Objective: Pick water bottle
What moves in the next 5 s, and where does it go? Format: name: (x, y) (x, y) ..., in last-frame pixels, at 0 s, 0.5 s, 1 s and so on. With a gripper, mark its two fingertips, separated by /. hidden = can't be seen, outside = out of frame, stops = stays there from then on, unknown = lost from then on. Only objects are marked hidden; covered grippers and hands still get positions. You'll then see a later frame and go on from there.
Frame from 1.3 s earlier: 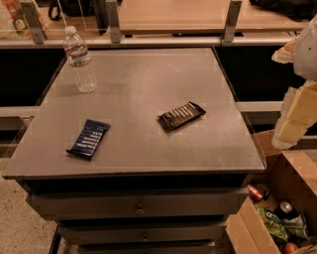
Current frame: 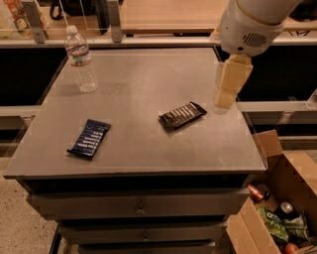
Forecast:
robot gripper: (220, 110)/(211, 37) (188, 99)/(181, 35) (163, 95)/(161, 36) (148, 94)/(152, 37) (147, 93)/(151, 35) (140, 87)/(145, 30) (126, 82)/(131, 26) (108, 77)/(112, 23) (92, 77)/(95, 27) (93, 78)/(97, 28) (92, 82)/(97, 34)

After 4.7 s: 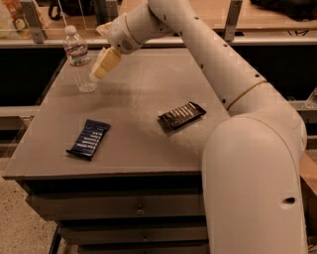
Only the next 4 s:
clear plastic water bottle: (80, 61) (80, 61) (80, 61) (80, 61) (79, 61) (75, 61) (74, 60) (74, 56) (76, 53)
robot gripper: (93, 78)/(97, 29) (90, 85)/(96, 36) (84, 92)/(94, 44) (78, 94)/(89, 48) (70, 91)/(80, 46) (61, 74)/(71, 45) (58, 64)/(67, 43) (59, 60)/(67, 41) (60, 57)/(67, 38)

